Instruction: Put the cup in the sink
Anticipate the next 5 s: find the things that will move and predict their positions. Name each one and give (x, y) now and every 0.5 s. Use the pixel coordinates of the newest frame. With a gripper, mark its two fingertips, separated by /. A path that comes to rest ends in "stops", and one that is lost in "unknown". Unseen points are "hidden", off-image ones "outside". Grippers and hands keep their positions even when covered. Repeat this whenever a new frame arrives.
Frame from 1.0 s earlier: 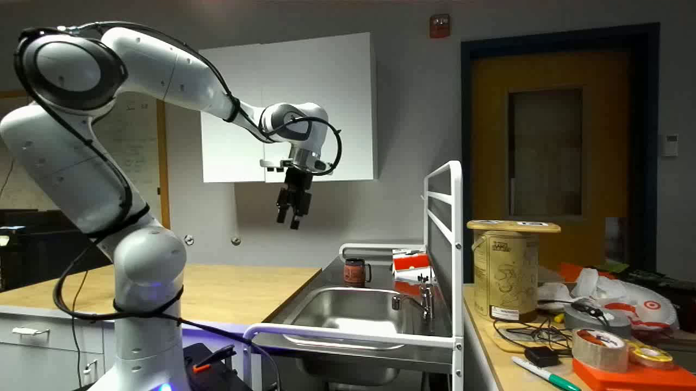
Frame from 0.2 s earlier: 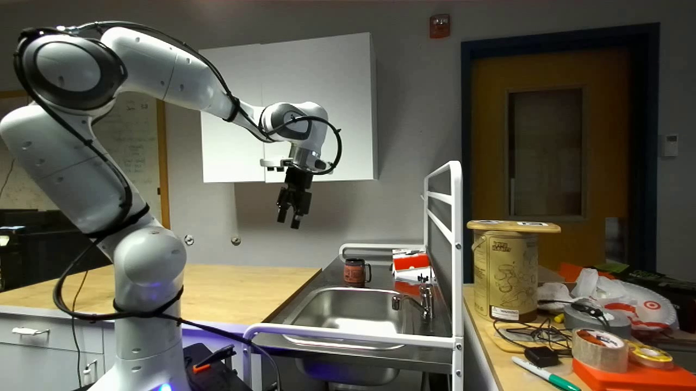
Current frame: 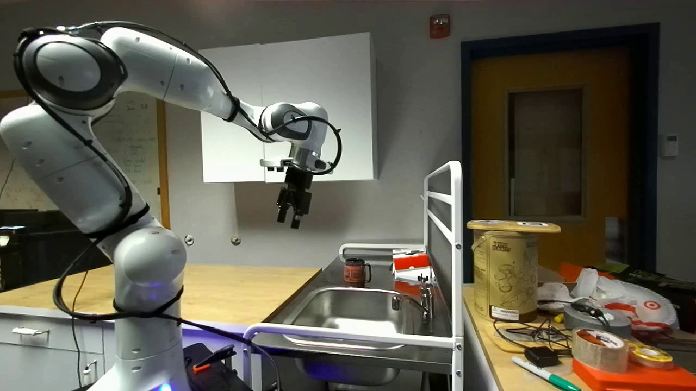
gripper: (295, 228)/(281, 222) (295, 229)/(282, 223) (313, 230)/(302, 225) (334, 229)/(326, 225) (345, 233)/(338, 230) (352, 244)/(347, 240) (353, 257)/(348, 254) (351, 263)/(347, 261) (355, 264)/(352, 262) (357, 272)/(354, 270) (355, 274)/(354, 273)

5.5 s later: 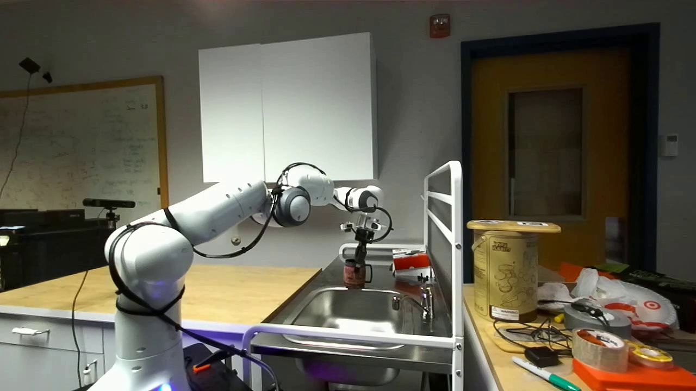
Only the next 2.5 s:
red mug with black handle: (356, 273) (371, 263) (387, 265) (383, 276) (368, 298) (348, 315)
gripper: (356, 272)/(356, 272) (369, 263)/(369, 263) (387, 262)/(387, 261) (382, 273)/(382, 273) (368, 298)/(368, 298) (345, 315)/(345, 315)

